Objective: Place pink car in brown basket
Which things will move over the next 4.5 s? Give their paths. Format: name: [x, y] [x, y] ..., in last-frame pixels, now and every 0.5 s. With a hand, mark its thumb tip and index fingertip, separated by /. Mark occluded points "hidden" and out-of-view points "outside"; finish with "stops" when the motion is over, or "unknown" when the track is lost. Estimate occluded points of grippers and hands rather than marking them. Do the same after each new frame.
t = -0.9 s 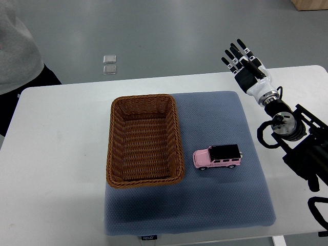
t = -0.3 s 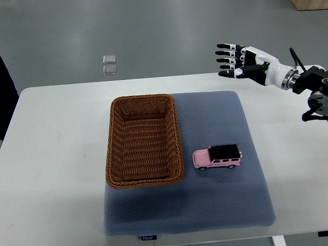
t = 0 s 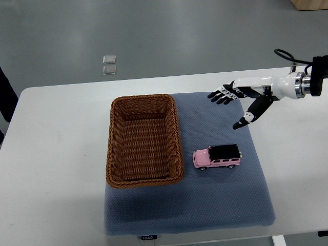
pink toy car: [217, 157] [217, 157] [217, 157] [226, 142] [224, 129] [182, 127] [147, 127] [138, 142] [147, 143] [147, 143]
black and white robot hand: [234, 128]/[209, 97] [228, 161]/[204, 132] [229, 171]/[207, 141] [237, 150]/[220, 126] [234, 133]/[222, 114] [192, 130]/[181, 111] [157, 130]/[146, 111] [149, 145]/[136, 127] [153, 99]/[143, 63] [244, 57]/[241, 34]

